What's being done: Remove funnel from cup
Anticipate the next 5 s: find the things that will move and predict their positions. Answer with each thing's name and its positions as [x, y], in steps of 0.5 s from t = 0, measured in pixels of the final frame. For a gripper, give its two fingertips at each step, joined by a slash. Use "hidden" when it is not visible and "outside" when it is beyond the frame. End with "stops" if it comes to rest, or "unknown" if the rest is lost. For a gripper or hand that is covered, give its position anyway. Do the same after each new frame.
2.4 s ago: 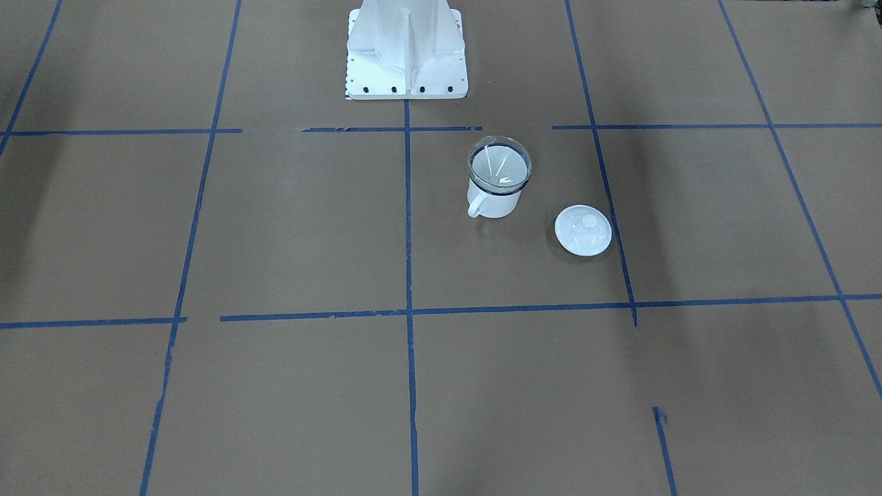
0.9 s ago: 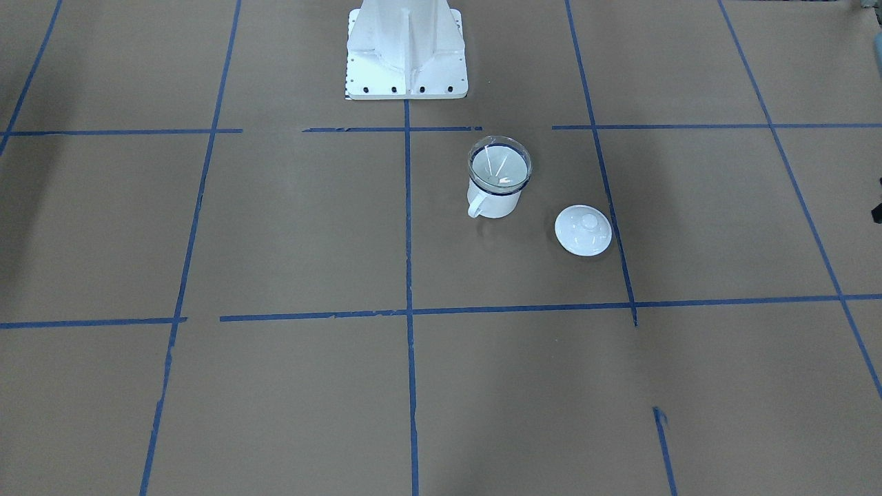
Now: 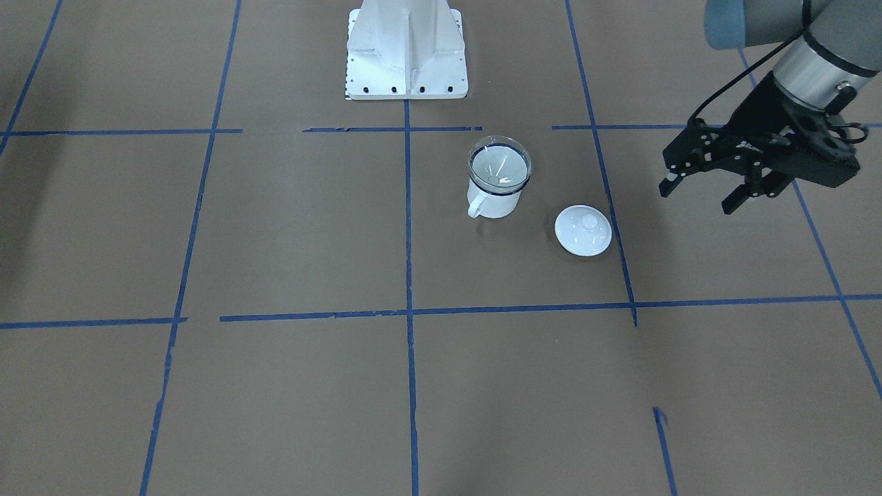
clear funnel: [499, 167] [499, 167] [499, 167] [499, 167] [499, 167] [500, 167] [507, 159] [515, 170] [524, 203] [533, 236] [543, 291]
robot's left gripper: [719, 210]/[661, 194] [603, 182]/[547, 178] [525, 168]/[474, 172] [504, 173]/[456, 177] [496, 178]/[453, 182] [487, 178]/[461, 181] [475, 171]/[471, 171] [497, 138]/[493, 139] [526, 132]/[522, 132] [515, 208]/[512, 209] [537, 307]/[536, 308]

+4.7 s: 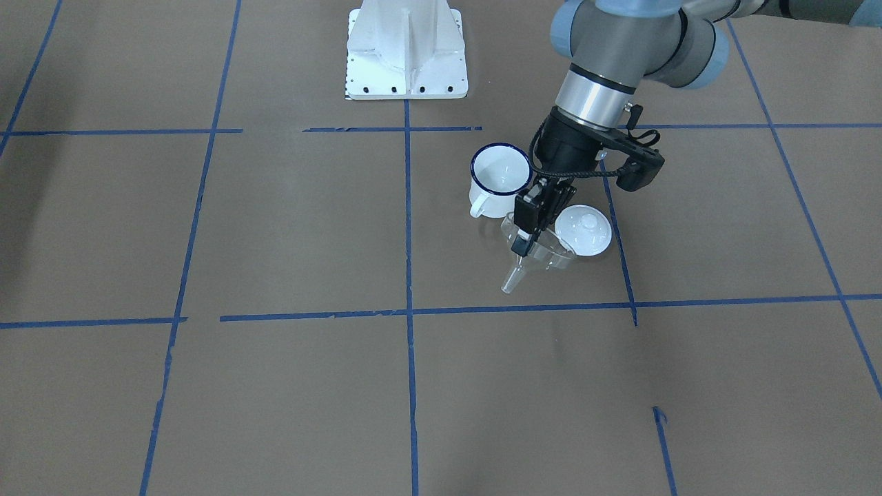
clear funnel: [536, 248] [547, 316] [566, 342] [578, 352] stops
robot's left gripper: [521, 249]/[519, 250] [545, 324]/[544, 325] [577, 350]/[578, 351] [586, 357]/[587, 359] [586, 351]/[586, 362] [585, 327]/[569, 346] [592, 264]/[560, 281] [597, 222]/[552, 231] [615, 220]/[569, 225] [621, 226]/[576, 230] [616, 226]/[574, 231]

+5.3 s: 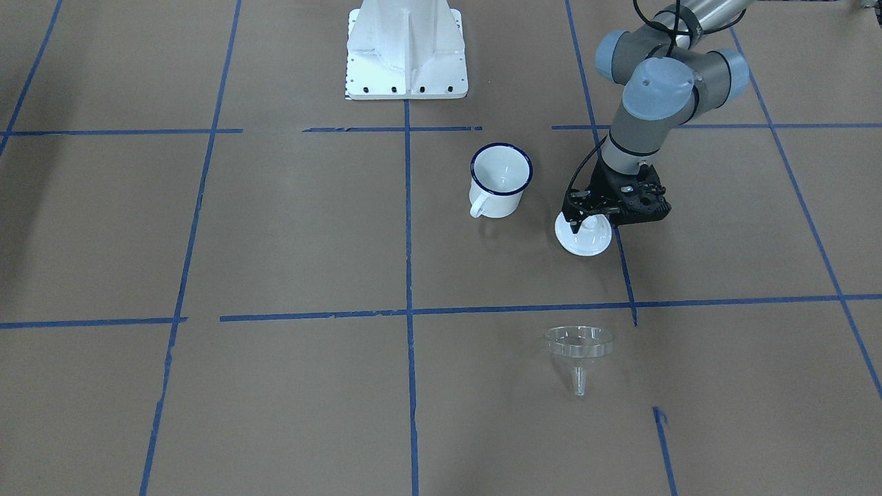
white round lid: [583, 230] [583, 230] [584, 227] [586, 216] [580, 198] [549, 182] [518, 166] [502, 158] stops
robot's left gripper: [614, 227]/[575, 231] [605, 228]/[582, 231] [602, 227]/[586, 229] [602, 217]/[585, 219] [607, 187]/[589, 190] [564, 151]/[547, 156] [522, 148]/[506, 154] [518, 152]/[502, 158] stops

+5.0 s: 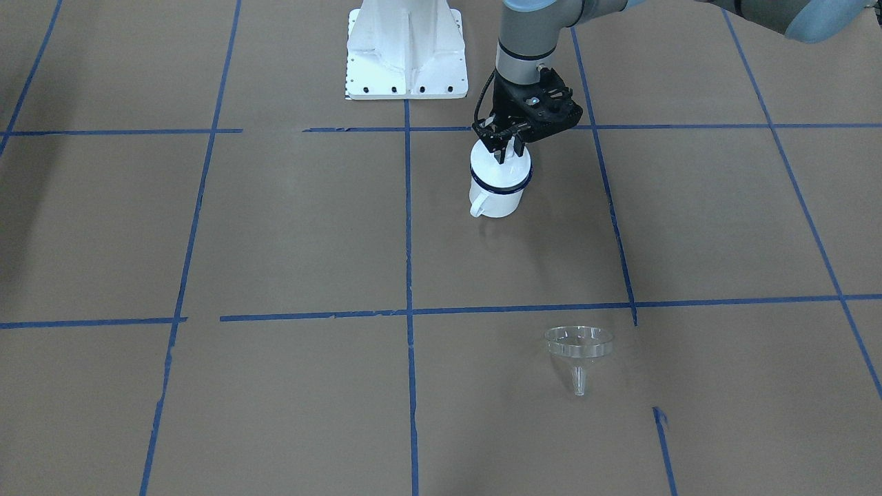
robot's left gripper: [518, 156]/[502, 162] [519, 156]/[503, 162] [520, 155]/[500, 162] [534, 147]/[490, 163] [531, 149]/[487, 165] [528, 147]/[483, 162] [570, 162]/[518, 172] [688, 209]/[624, 210] [881, 266]/[808, 257] outside outside

